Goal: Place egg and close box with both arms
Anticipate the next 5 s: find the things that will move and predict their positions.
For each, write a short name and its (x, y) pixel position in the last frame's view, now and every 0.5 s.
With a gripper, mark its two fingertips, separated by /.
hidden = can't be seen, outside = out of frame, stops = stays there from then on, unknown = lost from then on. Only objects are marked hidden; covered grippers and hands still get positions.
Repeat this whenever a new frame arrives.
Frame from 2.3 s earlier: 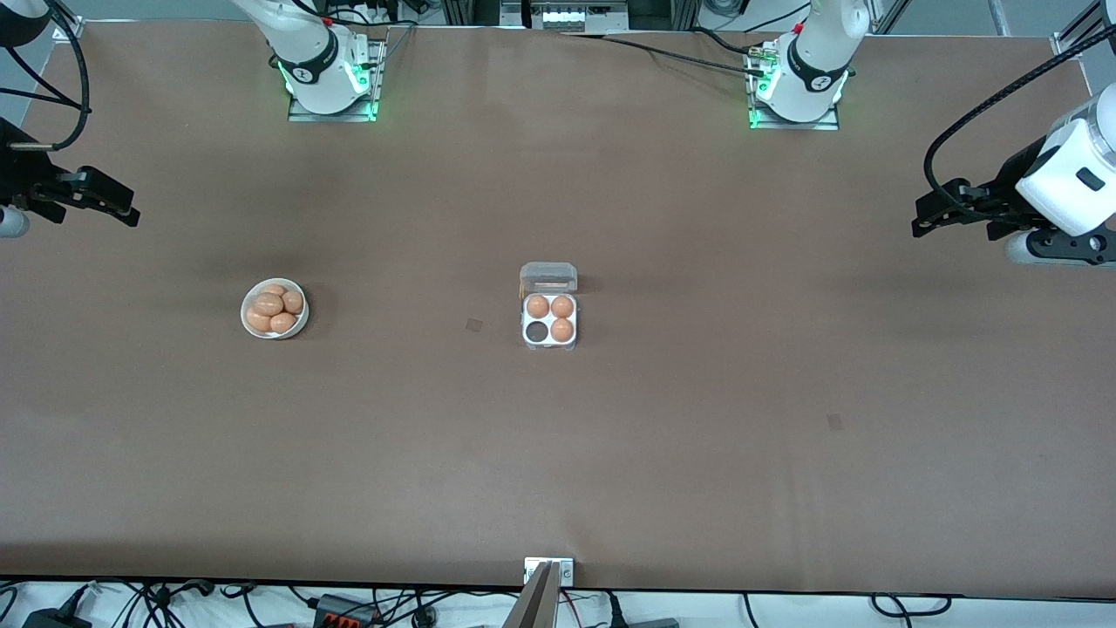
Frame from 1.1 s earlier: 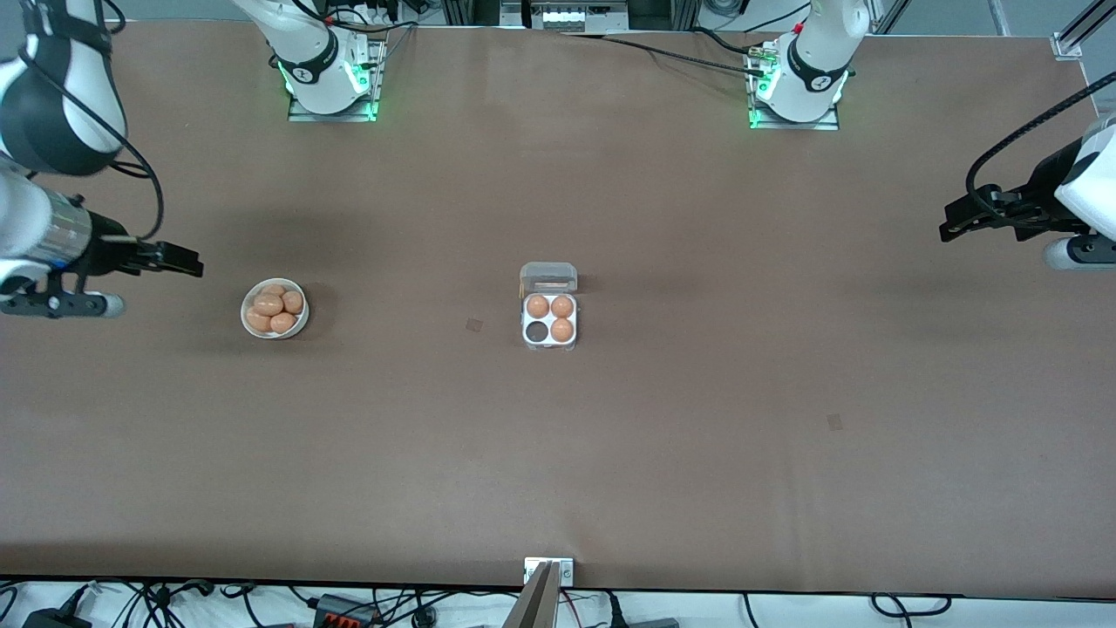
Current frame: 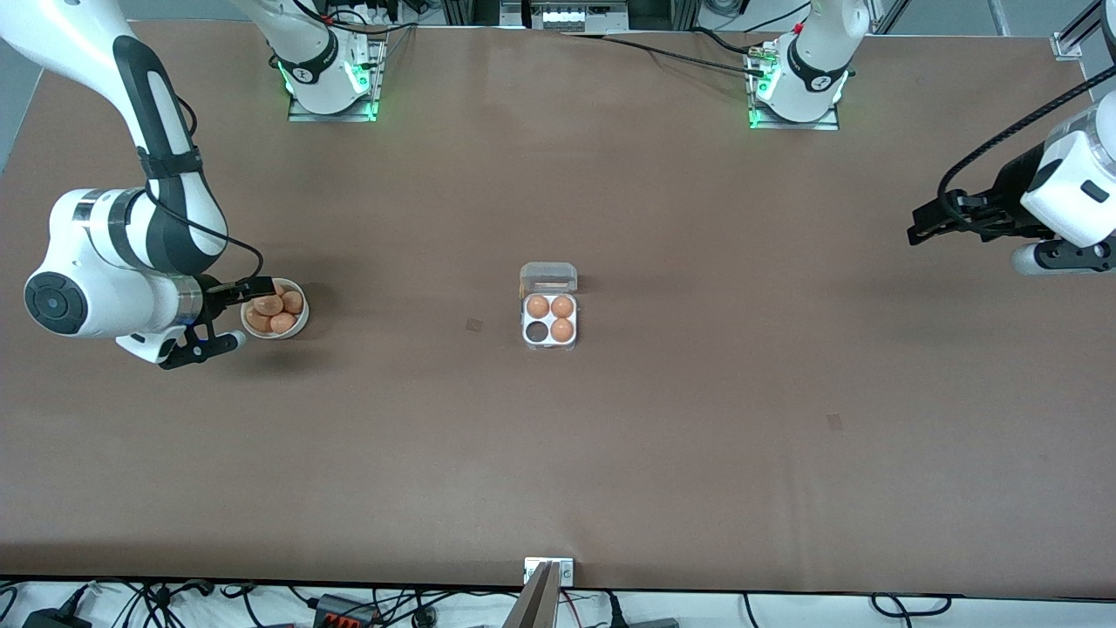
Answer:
brown egg: (267, 304) (267, 304) (267, 304) (267, 304) (267, 304) (267, 304) (267, 304) (260, 310) (277, 328) (351, 340) (445, 338)
robot's right gripper: (224, 303)/(269, 289) (229, 301)/(271, 283) (238, 303)/(273, 272) (244, 312)/(272, 274) (250, 318)/(274, 285) (255, 317)/(274, 289) (260, 316)/(275, 295) (253, 319)/(266, 299) (263, 338)/(279, 319) (353, 353)/(369, 334) (443, 352)/(457, 331)

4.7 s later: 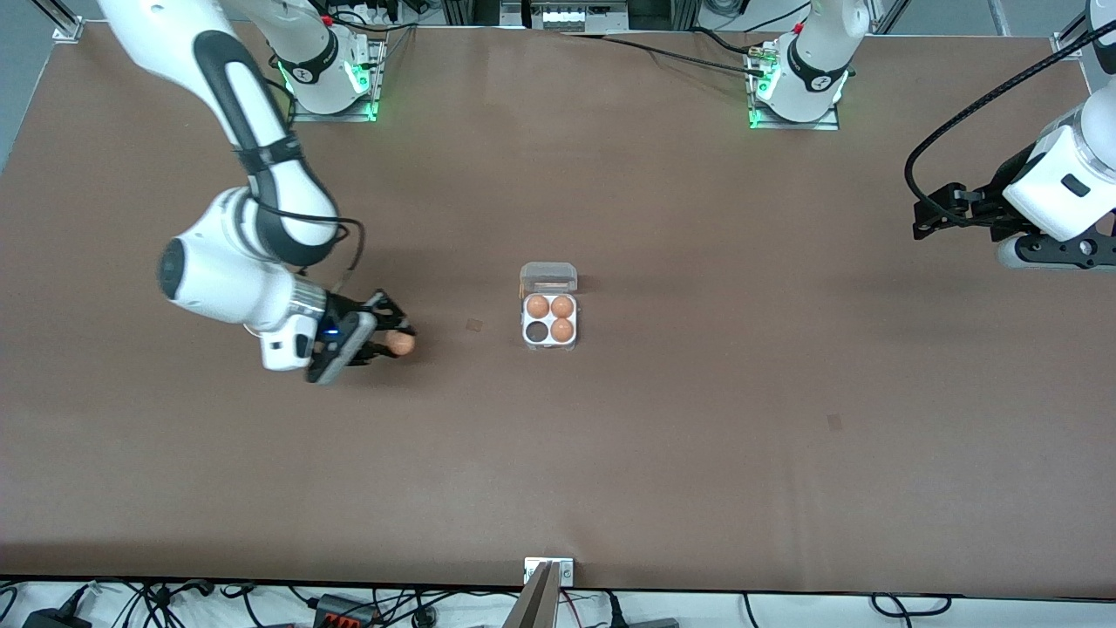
brown egg: (399, 342) (487, 335) (520, 335) (539, 328) stops
robot's right gripper: (396, 352)/(412, 333) (482, 346)/(496, 326) (515, 346)/(529, 328) (532, 338)/(547, 320) (534, 337)/(547, 318) (530, 340)/(553, 311) (509, 358)/(544, 324) (418, 364)/(458, 335) (307, 351)/(353, 342) (237, 338)/(284, 344) (133, 310)/(193, 318)

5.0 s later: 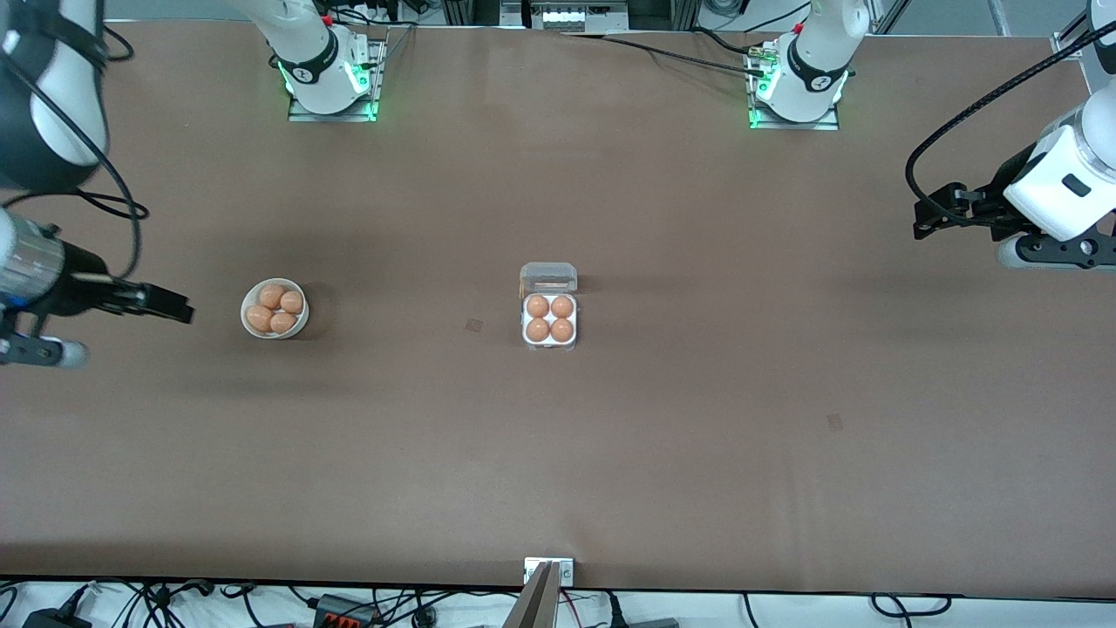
robot's left gripper: (918, 232)/(990, 235) (918, 231)/(990, 233) (918, 231)/(990, 233) (917, 227)/(989, 229) (883, 220)/(940, 226) (794, 218)/(800, 220) (671, 223)/(671, 223) (609, 242)/(610, 243) (568, 236)/(569, 236) (557, 243)/(558, 243) (558, 254)/(559, 254)
robot's right gripper: (128, 309)/(189, 317) (65, 295)/(127, 306) (57, 288)/(120, 299) (73, 268)/(134, 279) (91, 253)/(151, 262) (86, 251)/(147, 260) (83, 251)/(145, 259) (70, 232)/(133, 241) stops

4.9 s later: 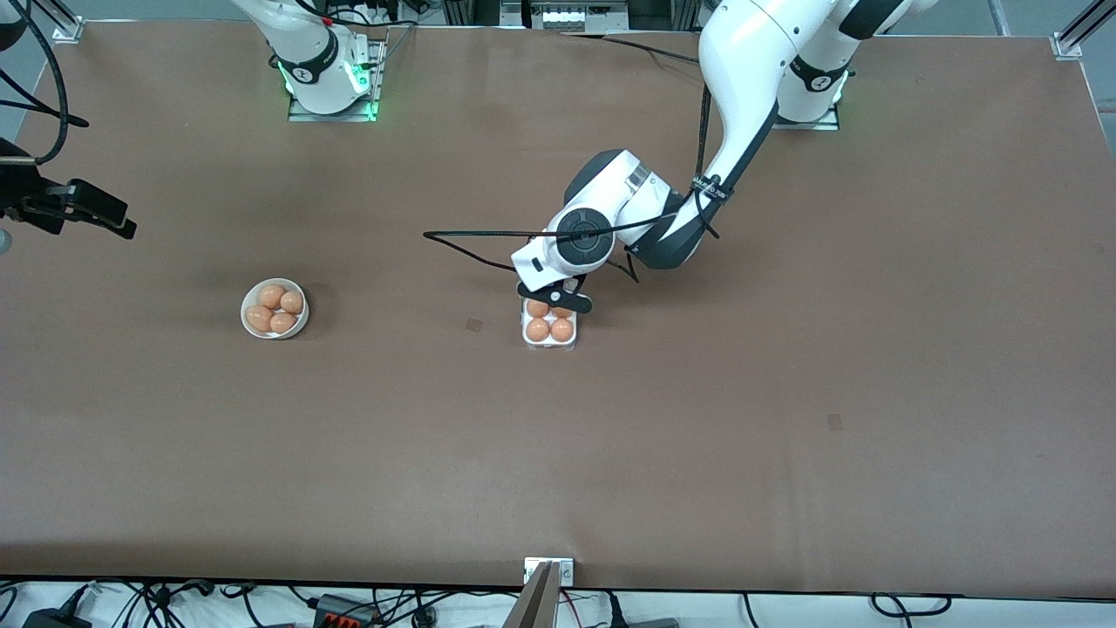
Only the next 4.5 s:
clear plastic egg box lid: (548, 284) (549, 302) hidden hidden hidden (549, 318) stops
robot's left gripper: (559, 251)/(559, 251) (550, 272)/(550, 272) (549, 302)/(549, 302) (547, 306)/(552, 307) (614, 310)/(640, 312) (727, 308)/(770, 313) (768, 302)/(825, 306) (843, 275)/(904, 280) (914, 252)/(982, 259) (907, 235)/(973, 240)

